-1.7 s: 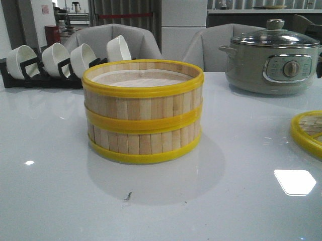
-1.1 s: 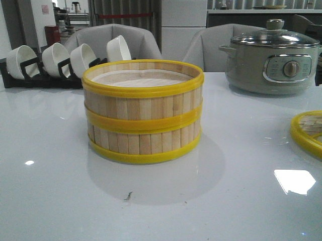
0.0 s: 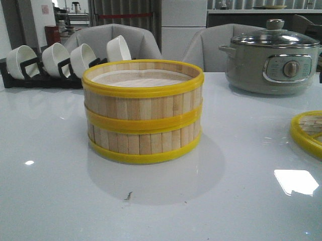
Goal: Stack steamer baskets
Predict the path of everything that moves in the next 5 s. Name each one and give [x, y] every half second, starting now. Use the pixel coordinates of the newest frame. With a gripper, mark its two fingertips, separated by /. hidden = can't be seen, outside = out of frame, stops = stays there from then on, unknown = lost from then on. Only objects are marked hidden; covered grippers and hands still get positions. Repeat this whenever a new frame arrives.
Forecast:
woven bamboo steamer lid with yellow rim: [311, 133] [311, 133] [311, 133] [311, 133] [311, 132] [310, 132] [305, 108] [258, 62] [157, 33] [149, 51] [144, 62]
robot's right gripper: outside outside outside outside outside outside outside [291, 9]/[305, 10] outside [165, 8]/[178, 8] [162, 9]/[175, 10]

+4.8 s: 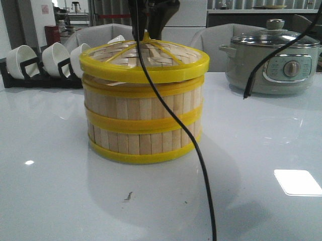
woven bamboo steamer lid with yellow rim: [144, 61] [143, 65] [142, 68] [141, 71] stops
robot's right gripper: [165, 10]/[178, 10] [160, 18]/[173, 18] [159, 21]/[172, 21] [159, 21]/[171, 21] [156, 13]/[176, 13] outside outside stops

